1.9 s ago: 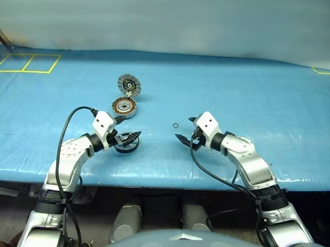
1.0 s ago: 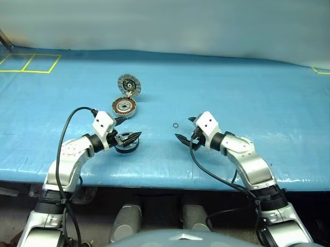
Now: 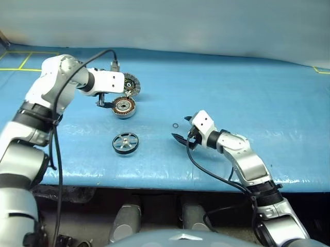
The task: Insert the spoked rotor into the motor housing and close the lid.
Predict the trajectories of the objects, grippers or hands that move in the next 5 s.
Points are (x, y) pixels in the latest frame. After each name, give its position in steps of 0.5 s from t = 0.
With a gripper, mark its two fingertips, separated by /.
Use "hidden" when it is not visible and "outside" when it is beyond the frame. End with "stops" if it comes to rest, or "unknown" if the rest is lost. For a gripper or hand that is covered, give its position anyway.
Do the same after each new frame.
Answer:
motor housing with copper coils: (124, 108) (124, 108) (124, 108) (124, 108) (123, 110) (134, 114) (145, 118) (146, 122) (147, 126) stops
round metal motor lid: (129, 85) (129, 85) (129, 85) (129, 85) (126, 86) (138, 90) (148, 94) (150, 97) (151, 100) (149, 102) (149, 102)
left gripper: (116, 105)/(118, 89) (111, 113)/(128, 97) (115, 122)/(129, 102) (117, 125)/(129, 105) (118, 120)/(126, 105) (130, 124)/(138, 109) (141, 129)/(150, 112) (143, 132)/(151, 114) (145, 135)/(153, 115) (140, 140)/(148, 118) (143, 139)/(138, 119)
right gripper: (172, 133)/(184, 118) (178, 133)/(190, 117) (177, 133)/(190, 117) (176, 132)/(190, 116) (177, 131)/(190, 115) (175, 131)/(190, 115) (174, 130)/(189, 115) (173, 130)/(188, 115) (171, 131)/(186, 115) (170, 130)/(184, 115) (166, 128)/(182, 117)

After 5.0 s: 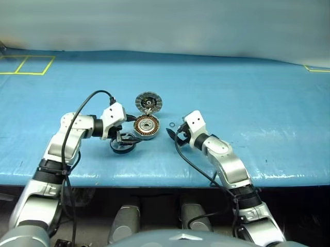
small dark ring washer: (173, 125) (173, 125) (173, 125) (170, 124) (162, 124) (148, 125) stops
left gripper: (143, 139)/(138, 119) (143, 131)/(133, 113) (144, 138)/(133, 121) (143, 139)/(131, 123) (140, 138)/(129, 122) (138, 136)/(125, 121) stops
right gripper: (166, 128)/(182, 117) (162, 128)/(178, 118) (170, 127)/(174, 123) (168, 125)/(171, 122) (160, 126)/(163, 122) (147, 127)/(150, 123) (144, 126)/(147, 123) (143, 127)/(146, 123) (144, 127)/(147, 123) (141, 129)/(151, 120) (142, 127)/(149, 121)

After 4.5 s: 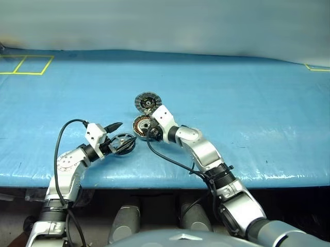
left gripper: (137, 137)/(123, 122) (137, 137)/(123, 123) (137, 138)/(123, 124) (137, 138)/(123, 124) (137, 139)/(123, 125) (136, 139)/(123, 126) (130, 138)/(123, 123) (124, 137)/(126, 123) (110, 137)/(121, 125) (108, 141)/(121, 130) (114, 143)/(125, 133)
right gripper: (141, 129)/(151, 120) (142, 127)/(149, 121) (143, 126)/(147, 122) (144, 123)/(146, 122) (144, 125)/(146, 123) (146, 128)/(147, 126) (150, 127)/(151, 125) (152, 126)/(153, 124) (157, 126)/(158, 124) stops

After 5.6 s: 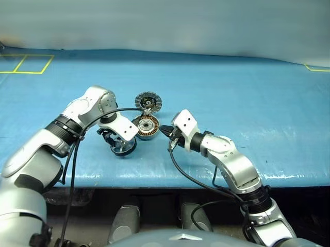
spoked rotor: (123, 144) (124, 144) (120, 142) (126, 131) (134, 118) (141, 118) (142, 120) (144, 120) (144, 121) (145, 122) (146, 125)
left gripper: (115, 146)/(125, 136) (117, 141)/(119, 138) (114, 142)/(116, 139) (120, 131)/(122, 129) (127, 120)/(129, 117) (135, 119)/(136, 117) (136, 120)/(137, 117) (137, 120)/(139, 117) (138, 120)/(139, 117) (138, 121)/(140, 117) (136, 123)/(141, 116)
right gripper: (158, 128)/(159, 126) (159, 127)/(160, 125) (159, 126)/(160, 124) (160, 131)/(161, 129) (161, 137)/(162, 135) (161, 143)/(162, 141) (160, 144)/(161, 143) (161, 144)/(162, 142) (162, 144)/(163, 142) (162, 143)/(163, 142) (164, 139)/(165, 137)

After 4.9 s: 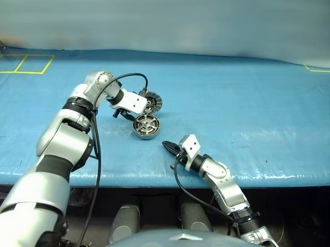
round metal motor lid: (149, 102) (149, 102) (149, 102) (149, 102) (147, 104) (146, 109) (147, 118) (148, 124) (151, 124) stops
left gripper: (136, 121)/(141, 114) (134, 132)/(138, 122) (133, 126)/(128, 118) (128, 88)/(126, 86) (148, 90)/(146, 88) (154, 100)/(153, 98) (151, 115)/(150, 114) (154, 133)/(152, 131) (148, 131)/(147, 129) (142, 125)/(141, 123) (136, 134)/(135, 133)
right gripper: (162, 143)/(163, 141) (170, 124)/(172, 122) (174, 104)/(176, 102) (178, 116)/(181, 114) (182, 118)/(185, 116) (184, 119)/(187, 117) (183, 118)/(186, 116) (182, 118)/(185, 116) (178, 116)/(182, 115) (164, 118)/(169, 114) (147, 124)/(160, 113)

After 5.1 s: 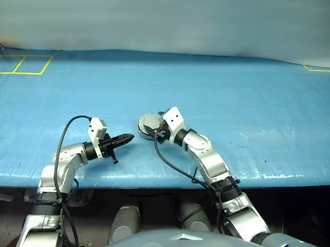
motor housing with copper coils: (151, 127) (150, 127) (150, 127) (151, 126) (153, 125) (156, 126) stops
round metal motor lid: (151, 125) (151, 124) (150, 124) (151, 122) (153, 121) (156, 123) stops
left gripper: (135, 136)/(134, 135) (134, 138)/(133, 137) (133, 139)/(131, 138) (133, 139)/(131, 138) (133, 132)/(131, 131) (142, 124)/(140, 123) (148, 120)/(146, 119) (149, 122)/(147, 121) (150, 124)/(148, 123) stops
right gripper: (143, 126)/(158, 112) (142, 126)/(156, 115) (142, 125)/(155, 115) (142, 123)/(155, 114) (144, 122)/(156, 113) (147, 123)/(160, 114) (151, 124)/(164, 116) (158, 122)/(172, 118) (165, 120)/(181, 120) (163, 124)/(169, 123) (164, 127)/(166, 126)

